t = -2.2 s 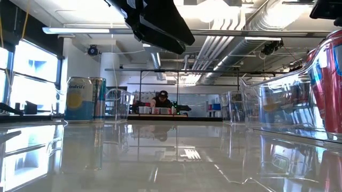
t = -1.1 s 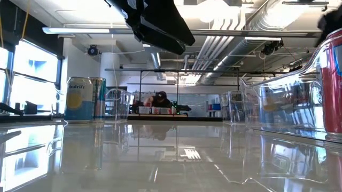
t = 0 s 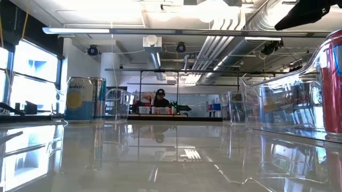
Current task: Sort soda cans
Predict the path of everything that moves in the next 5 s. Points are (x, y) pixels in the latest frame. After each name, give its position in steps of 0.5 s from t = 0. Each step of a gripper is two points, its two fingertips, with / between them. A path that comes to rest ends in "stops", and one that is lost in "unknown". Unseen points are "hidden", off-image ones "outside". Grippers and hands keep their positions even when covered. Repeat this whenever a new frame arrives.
red Fanta can: hidden hidden hidden hidden hidden (129, 84) (194, 89) (222, 91) (236, 92) (239, 92) (239, 92)
robot's left gripper: outside outside outside outside outside (116, 71)/(135, 57) (185, 74)/(208, 66) (200, 73)/(225, 61) (205, 64)/(233, 46) (175, 67)/(190, 61) (153, 98)/(162, 110)
robot's right gripper: (289, 16)/(276, 28) (292, 17)/(277, 28) (297, 14)/(280, 26) (298, 14)/(280, 26) (310, 8)/(286, 22) (313, 8)/(288, 23) (319, 9)/(292, 27) (323, 1)/(293, 24) (321, 2)/(292, 24) outside/(254, 22) (233, 39)/(228, 58)

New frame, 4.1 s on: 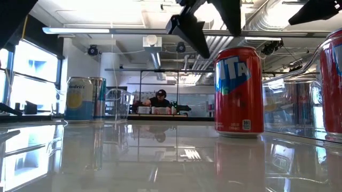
red Fanta can: (238, 92) (239, 92) (239, 92) (239, 92) (242, 77) (264, 18) (296, 50) (304, 81) (306, 89) stops
robot's left gripper: (208, 58)/(237, 38) (176, 82)/(189, 83) (145, 86)/(155, 93) (167, 80)/(183, 66) (182, 77)/(197, 64) (167, 54)/(184, 45) (167, 56)/(185, 46) (173, 60)/(191, 50) stops
robot's right gripper: outside/(290, 22) (259, 13)/(246, 35) (228, 40)/(224, 59) (229, 66)/(229, 71) (235, 63)/(225, 67) outside/(252, 0) (302, 26)/(279, 41) (317, 58)/(287, 70) (320, 41)/(285, 59) (301, 4)/(275, 25) (279, 23)/(277, 27)

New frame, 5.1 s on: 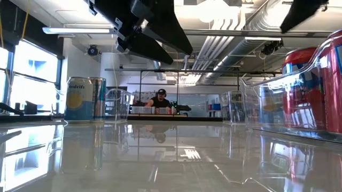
robot's left gripper: (173, 62)/(192, 53) (179, 65)/(198, 56) (189, 43)/(209, 36) (148, 23)/(163, 16) (150, 50)/(166, 47) (163, 66)/(181, 64) (161, 63)/(180, 61) stops
robot's right gripper: (281, 30)/(283, 34) (277, 58)/(285, 69) (238, 40)/(246, 47) (230, 51)/(237, 58) (263, 46)/(272, 47) (281, 69)/(283, 68) (284, 84)/(284, 82) (282, 84)/(283, 82) (280, 80)/(282, 79) (277, 81)/(282, 81) (287, 93)/(290, 92)

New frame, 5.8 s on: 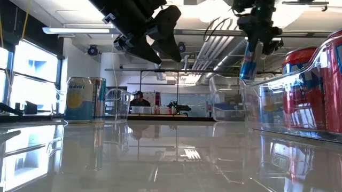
slim blue Red Bull can: (251, 60) (250, 59) (248, 58) (247, 64) (246, 76) (243, 79) (230, 88) (224, 101) (223, 104) stops
clear plastic bin: (234, 100) (234, 100) (234, 103) (235, 107) stops
robot's left gripper: (162, 62)/(180, 61) (162, 63)/(181, 61) (163, 64)/(181, 61) (182, 80)/(199, 76) (201, 104)/(214, 98) (224, 88)/(236, 83) (199, 89)/(213, 92) (199, 84)/(213, 87) (199, 84)/(214, 86) (199, 84)/(214, 86) (201, 81)/(216, 84)
robot's right gripper: (252, 52)/(260, 54) (251, 52)/(258, 54) (249, 45)/(256, 49) (245, 59)/(252, 61) (248, 68)/(254, 68) (242, 70)/(249, 69) (228, 81)/(235, 81) (222, 93)/(230, 93) (221, 93)/(230, 93) (216, 92)/(226, 93) (233, 64)/(242, 64)

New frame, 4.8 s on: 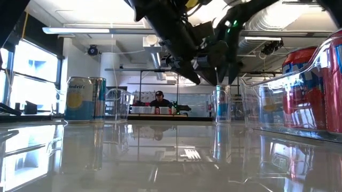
slim blue Red Bull can: hidden hidden hidden hidden hidden (273, 57) (251, 69) (233, 91) (228, 100) stops
robot's left gripper: (200, 83)/(216, 85) (201, 80)/(217, 82) (193, 92)/(209, 96) (195, 91)/(211, 94) (195, 91)/(211, 94) (198, 89)/(214, 91) (199, 89)/(215, 91) (199, 90)/(215, 92) (199, 90)/(215, 92) (199, 90)/(215, 92) (197, 85)/(214, 87)
robot's right gripper: (221, 82)/(230, 83) (257, 44)/(267, 46) (293, 71)/(302, 69) (303, 86)/(313, 84) (304, 93)/(311, 92) (292, 61)/(301, 61) (250, 58)/(259, 61) (229, 83)/(238, 85) (225, 90)/(235, 92) (224, 87)/(236, 89) (233, 55)/(242, 58)

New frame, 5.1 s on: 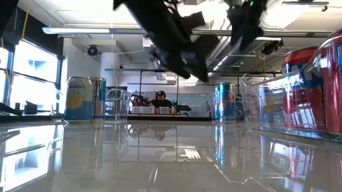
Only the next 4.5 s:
slim blue Red Bull can: (96, 100) (96, 100) (96, 100) (96, 100) (97, 99) (101, 99) (134, 78) (183, 79) (198, 94) (193, 95)
robot's left gripper: (190, 78)/(206, 81) (123, 37)/(134, 42) (95, 50)/(107, 58) (94, 66)/(108, 68) (90, 87)/(104, 89) (99, 90)/(112, 91) (123, 74)/(132, 71) (179, 71)/(187, 64) (194, 85)/(203, 79) (195, 84)/(204, 78)
robot's right gripper: (231, 46)/(239, 51) (228, 15)/(227, 35) outside/(238, 9) outside outside outside outside outside/(245, 4) outside/(245, 8) outside/(245, 11)

